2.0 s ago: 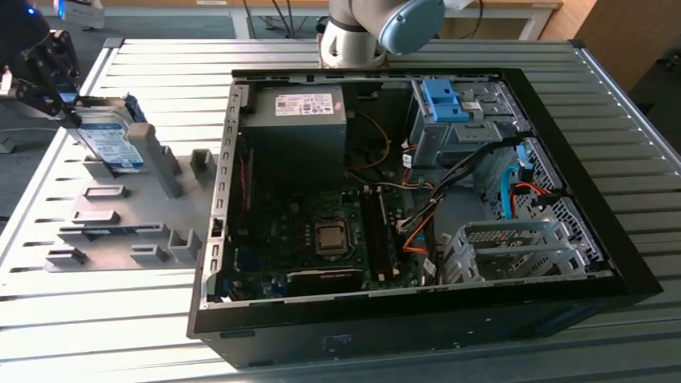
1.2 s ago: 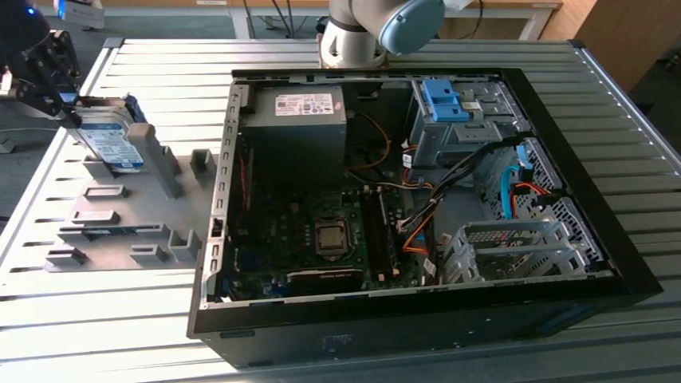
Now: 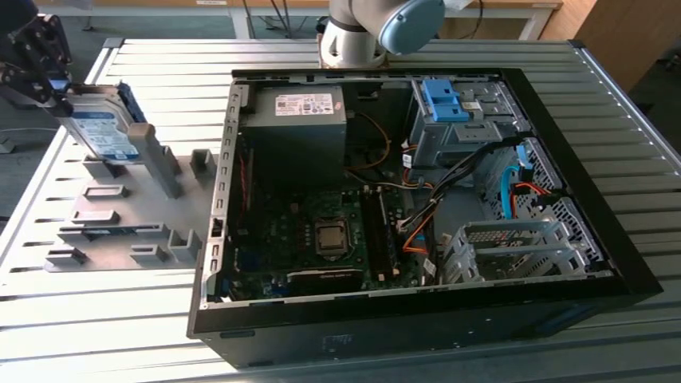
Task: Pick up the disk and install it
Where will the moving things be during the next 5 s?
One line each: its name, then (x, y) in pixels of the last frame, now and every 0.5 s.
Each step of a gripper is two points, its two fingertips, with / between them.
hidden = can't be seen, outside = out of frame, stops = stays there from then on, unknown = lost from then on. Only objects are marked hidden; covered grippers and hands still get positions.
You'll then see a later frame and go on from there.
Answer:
hard disk in blue caddy: (106, 124) (101, 117) (96, 109) (92, 102) (87, 95) (82, 87) (78, 82) (73, 75) (68, 67) (64, 60) (61, 56)
gripper: (73, 101)/(64, 114) (67, 94)/(59, 107) (62, 86)/(53, 100) (55, 77)/(46, 91) (49, 68)/(39, 82) (43, 60)/(33, 74) (38, 52)/(27, 66) (32, 44)/(21, 58) (26, 36)/(14, 50) (19, 27)/(7, 40) (15, 21)/(3, 35)

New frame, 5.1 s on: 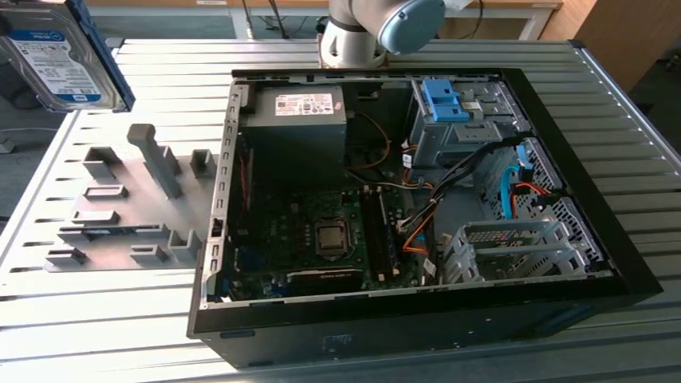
hard disk in blue caddy: (61, 55) (60, 55) (60, 54) (60, 53) (59, 52) (58, 50) (57, 49) (56, 47) (55, 45) stops
gripper: (15, 21)/(3, 35) (15, 21)/(3, 35) (15, 21)/(2, 34) (14, 19)/(1, 33) (13, 18)/(0, 31) (11, 16)/outside (10, 14)/outside (8, 12)/outside (7, 10)/outside stops

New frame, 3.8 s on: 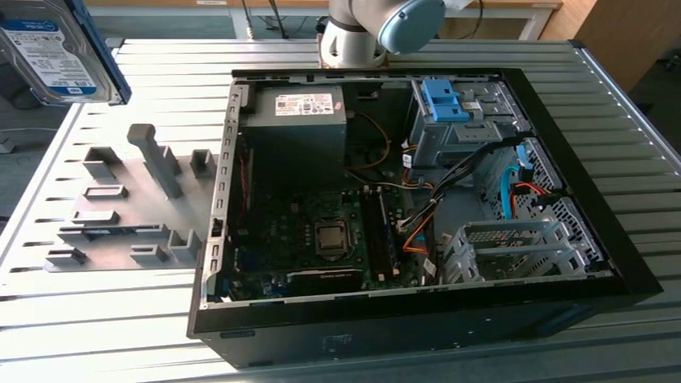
hard disk in blue caddy: (55, 46) (54, 44) (54, 42) (53, 40) (52, 39) (51, 38) (51, 36) (50, 34) stops
gripper: (7, 11)/outside (6, 8)/outside (4, 6)/outside (3, 5)/outside (2, 3)/outside (1, 2)/outside outside outside outside stops

